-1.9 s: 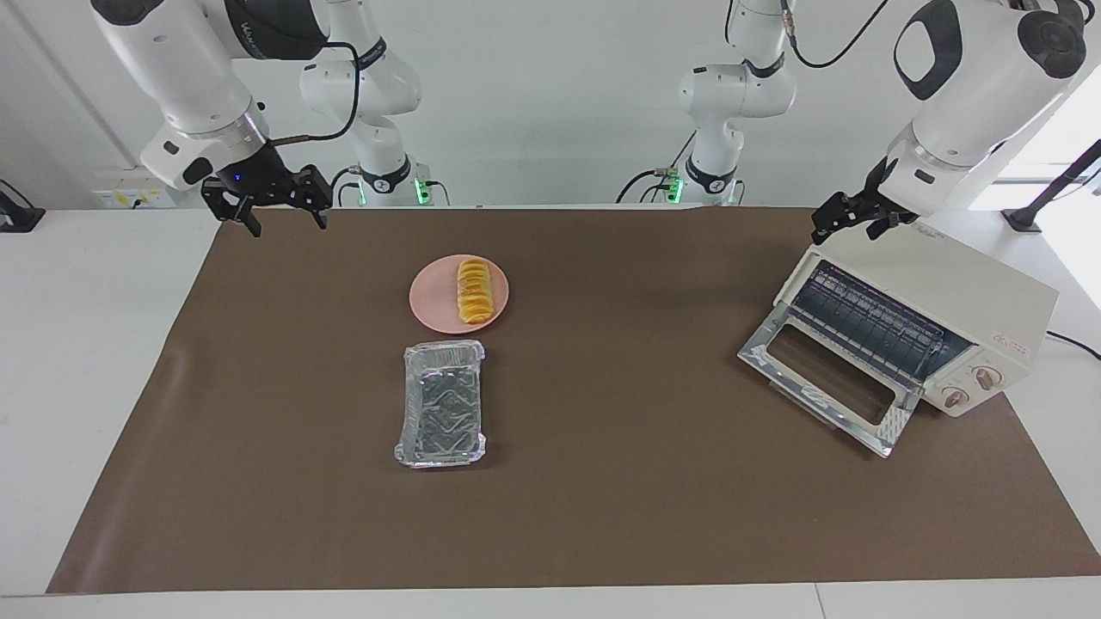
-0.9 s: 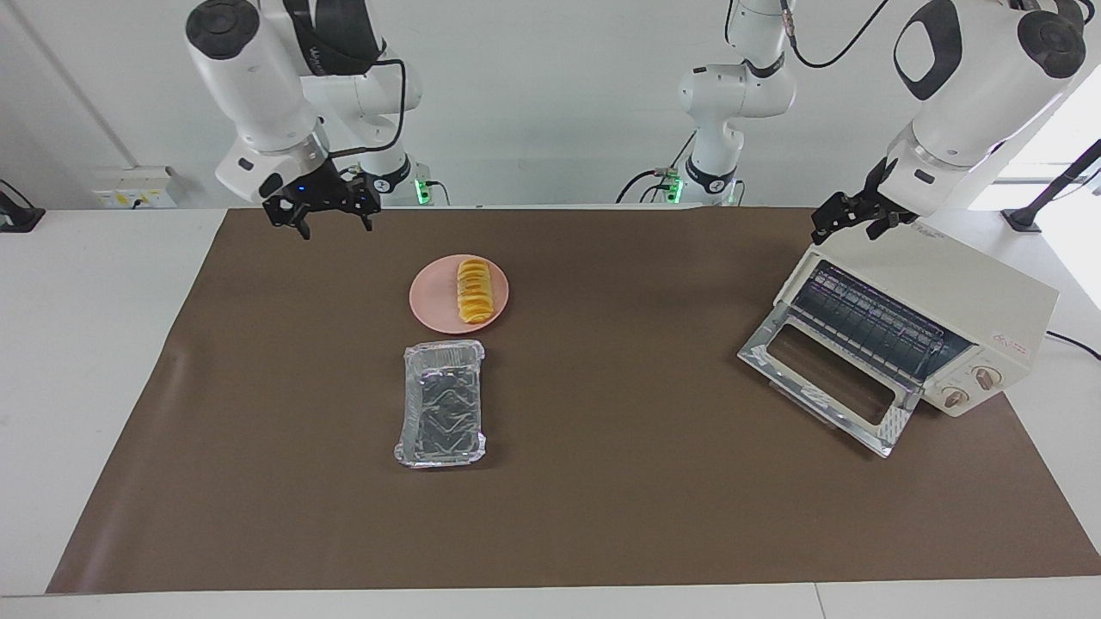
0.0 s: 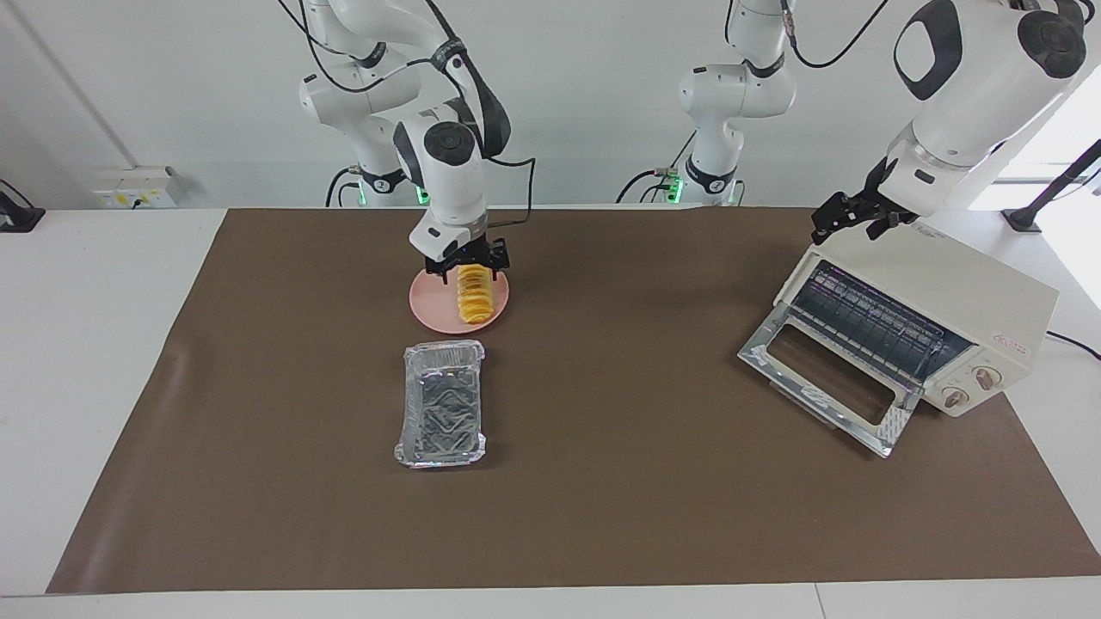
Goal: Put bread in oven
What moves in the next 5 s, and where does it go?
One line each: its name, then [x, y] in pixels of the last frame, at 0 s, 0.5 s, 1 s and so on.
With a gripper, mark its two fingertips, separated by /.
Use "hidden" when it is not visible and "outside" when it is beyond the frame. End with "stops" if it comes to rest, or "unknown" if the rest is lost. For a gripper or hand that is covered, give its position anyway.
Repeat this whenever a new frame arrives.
yellow ridged bread: [475, 291] [475, 291] [477, 290] [478, 289] [464, 334] [448, 384] [445, 412] stops
robot's right gripper: [447, 282]/[492, 278] [449, 294]/[491, 290] [465, 301]/[487, 299] [474, 292]/[482, 292] [443, 322]/[452, 322] [440, 393]/[449, 392] [442, 416]/[451, 414] [439, 419]/[457, 417] [404, 404]/[456, 398] [369, 420]/[421, 411] [385, 424]/[418, 418]

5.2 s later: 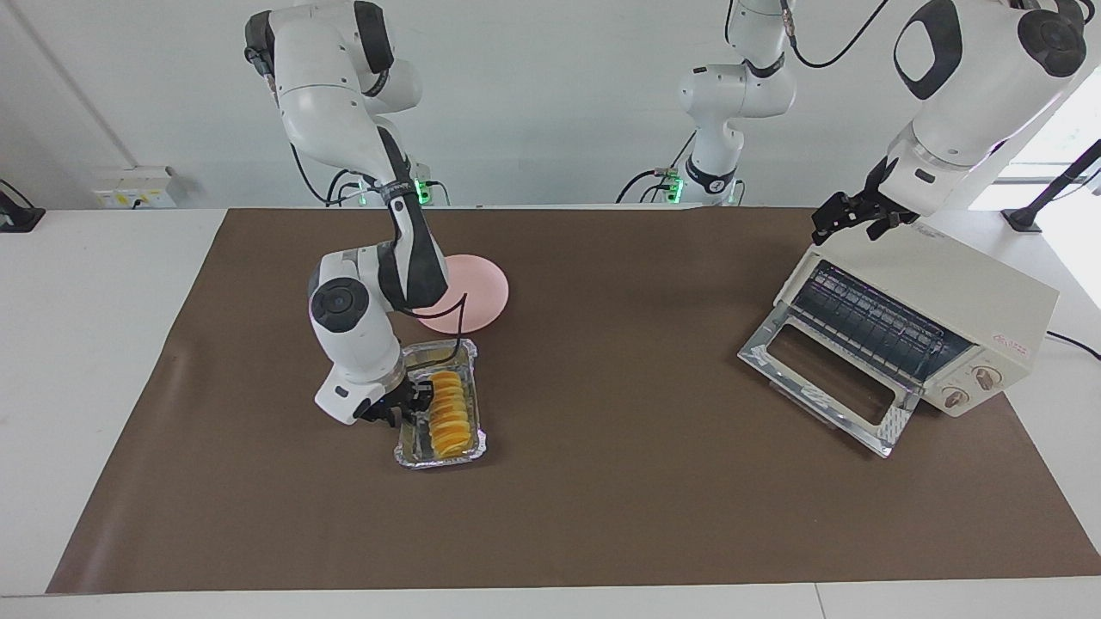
yellow ridged bread: [449, 414] [445, 410] [513, 384] [601, 353] [626, 351] stops
foil tray: [439, 404] [440, 400] [511, 374] [600, 343] [626, 341] [621, 348] stops
robot's left gripper: [821, 240]/[872, 235] [825, 243]/[877, 237] [827, 243]/[878, 237] [828, 243]/[879, 237] [837, 246]/[888, 240] [836, 249]/[888, 243] [813, 256]/[868, 252] [729, 311]/[784, 309] [603, 337]/[653, 338] [563, 353]/[609, 354] [562, 353]/[599, 351]
robot's right gripper: [392, 423]/[413, 419] [401, 417]/[402, 417] [437, 389]/[438, 389] [562, 346]/[563, 346] [586, 356]/[586, 356] [584, 358]/[585, 358] [568, 346]/[601, 347] [471, 340]/[523, 346] [312, 330]/[370, 322] [221, 302]/[282, 290] [232, 249]/[293, 237]

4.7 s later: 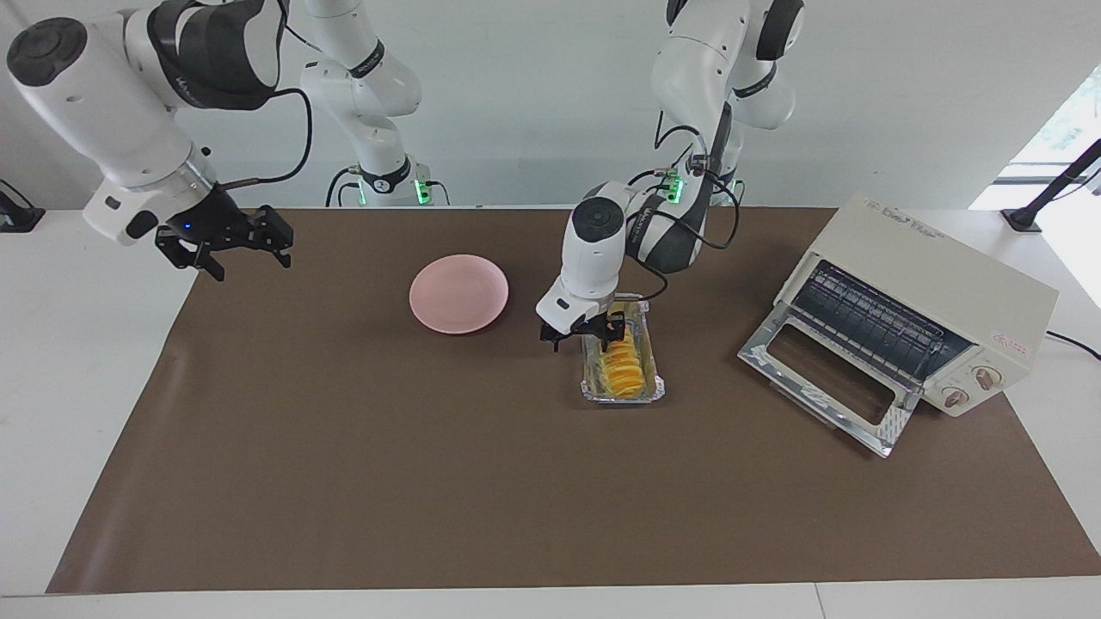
yellow ridged bread: [621, 358] [621, 358] [636, 366] [751, 361] [846, 353] [874, 335] [879, 323] stops
foil tray: [619, 349] [619, 349] [640, 358] [752, 353] [844, 345] [869, 328] [873, 320] stops
robot's left gripper: [558, 350]/[603, 351] [569, 354]/[593, 353] [600, 361]/[600, 361] [718, 360]/[719, 360] [825, 363]/[826, 363] [857, 351]/[858, 350] [862, 335]/[863, 334] [859, 335]/[860, 334] [849, 352]/[874, 328] [871, 355]/[908, 321] [866, 268]/[919, 254]
robot's right gripper: [222, 279]/[283, 267] [224, 248]/[285, 237] [209, 244]/[272, 234] stops

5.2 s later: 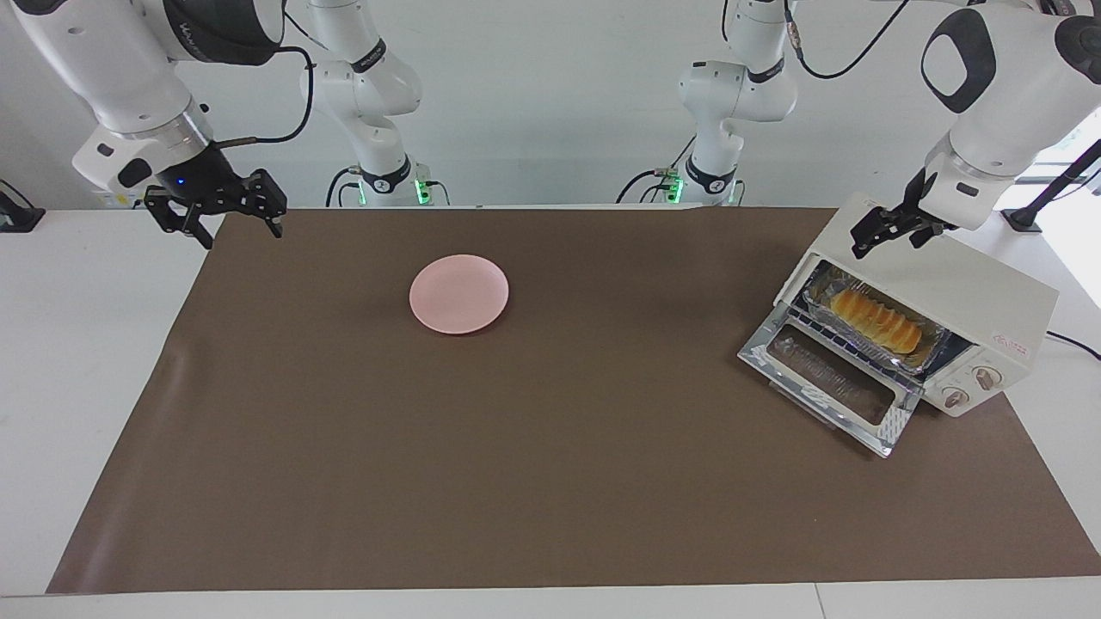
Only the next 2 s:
robot's left gripper: [863, 254]/[916, 243] [849, 224]/[903, 219] [860, 221]/[913, 216] [843, 225]/[899, 222] [839, 228]/[896, 227]

